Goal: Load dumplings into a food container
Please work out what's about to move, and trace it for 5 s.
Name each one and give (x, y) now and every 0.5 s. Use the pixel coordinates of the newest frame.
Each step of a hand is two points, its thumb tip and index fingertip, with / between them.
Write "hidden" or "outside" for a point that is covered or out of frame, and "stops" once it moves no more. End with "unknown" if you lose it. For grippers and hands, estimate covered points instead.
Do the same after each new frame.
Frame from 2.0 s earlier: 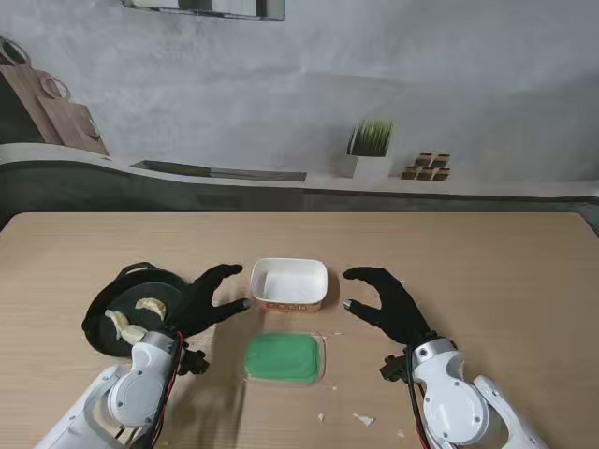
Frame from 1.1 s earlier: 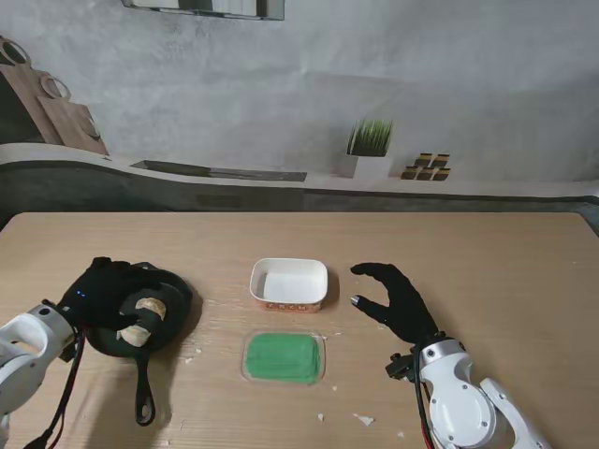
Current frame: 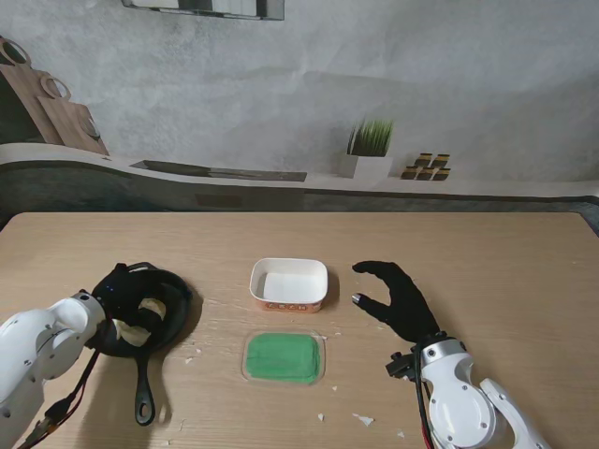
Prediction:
browned dumpling: (152, 307) (152, 307) (152, 305) (155, 300) (182, 263) (246, 257) (275, 278) (282, 281) stops
left hand: (156, 323)/(159, 293) (153, 322)/(156, 295) (153, 317)/(157, 295) (157, 313)/(162, 289) (177, 267)/(191, 254) (241, 261)/(255, 250) (267, 282)/(282, 271) (262, 284)/(284, 264) (166, 307)/(194, 273) (134, 334)/(159, 300) (130, 345)/(153, 315)
right hand: (353, 297)/(353, 268) (354, 297)/(353, 268) (355, 296)/(354, 267) (356, 295)/(354, 266) (359, 292)/(358, 263) (364, 289)/(362, 259) (366, 288)/(365, 258) (368, 287)/(367, 257) (365, 289)/(364, 259) stops

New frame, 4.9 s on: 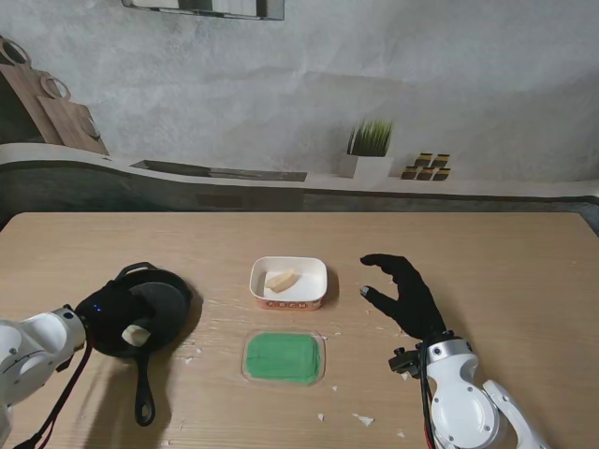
pale dumpling: (135, 335) (136, 334) (138, 330) (138, 328) (138, 309) (216, 268) (258, 271) (265, 275) (268, 280) (267, 285) (267, 286)
left hand: (128, 345)/(153, 314) (135, 344)/(153, 319) (140, 339)/(153, 318) (140, 337)/(151, 317) (141, 318)/(153, 297) (218, 277)/(229, 259) (261, 279)/(270, 263) (267, 283)/(275, 268) (265, 283)/(283, 267) (200, 290)/(230, 269) (118, 320)/(153, 295)
right hand: (361, 290)/(360, 260) (361, 289)/(360, 260) (362, 289)/(361, 259) (362, 288)/(361, 259) (362, 288)/(361, 259) (366, 286)/(364, 257) (370, 284)/(368, 255) (371, 283)/(369, 254) (373, 283)/(372, 254) (372, 283)/(370, 254) (362, 286)/(360, 258)

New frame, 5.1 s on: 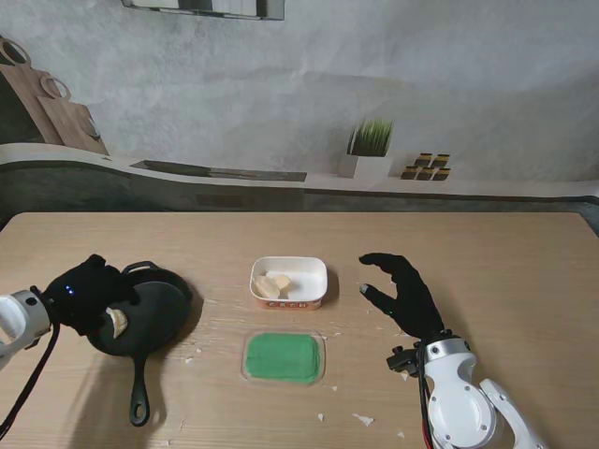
pale dumpling: (117, 323) (117, 323) (117, 323) (117, 323) (117, 323) (116, 322) (119, 304) (218, 259) (276, 263) (300, 272) (309, 278)
left hand: (103, 326)/(138, 301) (105, 335)/(130, 306) (107, 334)/(132, 306) (109, 335)/(132, 311) (111, 334)/(130, 315) (110, 330)/(127, 315) (110, 307)/(130, 292) (212, 258)/(227, 250) (272, 263)/(284, 254) (297, 273)/(308, 264) (295, 276)/(306, 262)
right hand: (360, 287)/(358, 259) (358, 289)/(357, 261) (359, 289)/(358, 260) (359, 289)/(358, 260) (358, 289)/(357, 261) (359, 289)/(358, 260) (362, 287)/(360, 259) (369, 284)/(367, 255) stops

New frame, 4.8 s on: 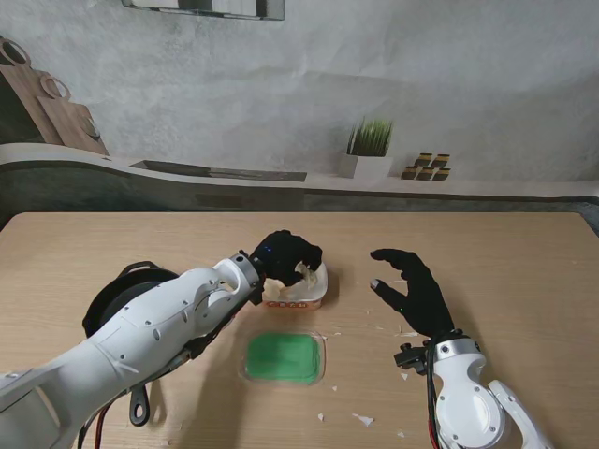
pale dumpling: (308, 275) (311, 284) stops
green lid with clear rim: (284, 357) (284, 357) (284, 357) (284, 357) (284, 357) (283, 357) (279, 357) (271, 358) stops
left hand: (302, 276)/(314, 268) (283, 276)/(293, 253) (248, 313)/(253, 276) (236, 347)/(234, 306) (240, 356)/(236, 316) (241, 356)/(238, 318) (241, 355)/(239, 317) (240, 355)/(241, 317) (241, 356)/(244, 317) stops
right hand: (372, 283)/(370, 254) (367, 287)/(365, 259) (352, 311)/(357, 288) (333, 348)/(346, 336) (320, 364)/(337, 357) (309, 362)/(328, 356) (299, 355)/(318, 352) (288, 353)/(309, 350) (296, 357)/(316, 348) (297, 360)/(316, 349) (289, 352)/(309, 349)

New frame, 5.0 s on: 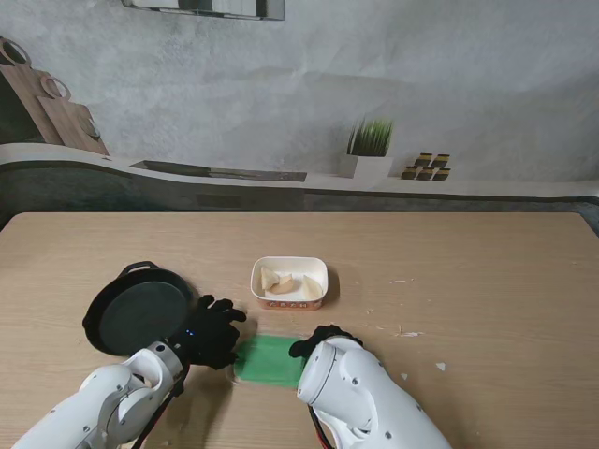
green lid with clear rim: (271, 360) (270, 356) (269, 352) (268, 351) (271, 350) (276, 344) (272, 317) (272, 286) (280, 269) (285, 267) (286, 271)
left hand: (238, 356)/(246, 318) (240, 355)/(245, 316) (242, 354)/(244, 316) (245, 353)/(244, 315) (237, 341)/(235, 314) (231, 329)/(227, 307) (230, 318)/(225, 291) (233, 308)/(225, 279) (238, 299)/(228, 270) (240, 295)/(229, 266) (240, 294)/(228, 265)
right hand: (289, 352)/(309, 349) (288, 347)/(306, 347) (288, 349)/(302, 346) (283, 355)/(297, 346) (285, 354)/(298, 344) (289, 347)/(300, 336) (283, 320)/(295, 309) (283, 291)/(295, 280) (292, 273)/(303, 263) (299, 271)/(313, 262) (303, 276)/(321, 264)

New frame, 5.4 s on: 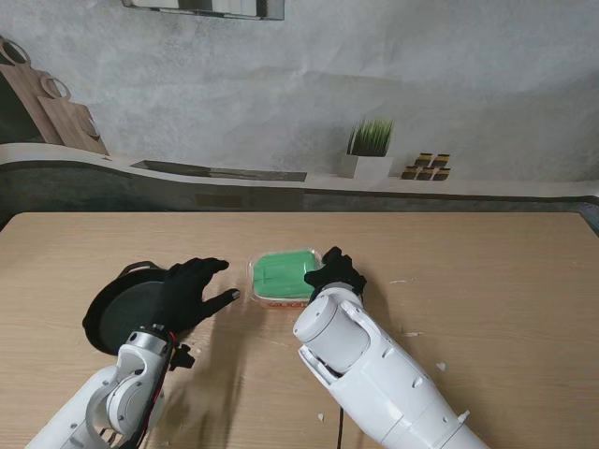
left hand: (240, 293)/(228, 265) (246, 288)/(236, 265) (253, 283)/(243, 265) (259, 279)/(249, 265) (260, 277)/(256, 258) (261, 277)/(263, 251) (259, 283)/(262, 257) (257, 285)/(259, 263) stops
right hand: (304, 278)/(323, 260) (308, 278)/(320, 259) (312, 278)/(317, 258) (314, 278)/(314, 257) (314, 275)/(314, 254) (316, 275)/(314, 253) (317, 282)/(317, 260) (317, 278)/(317, 259) (318, 278)/(318, 256) (322, 281)/(320, 258) (324, 283)/(322, 261)

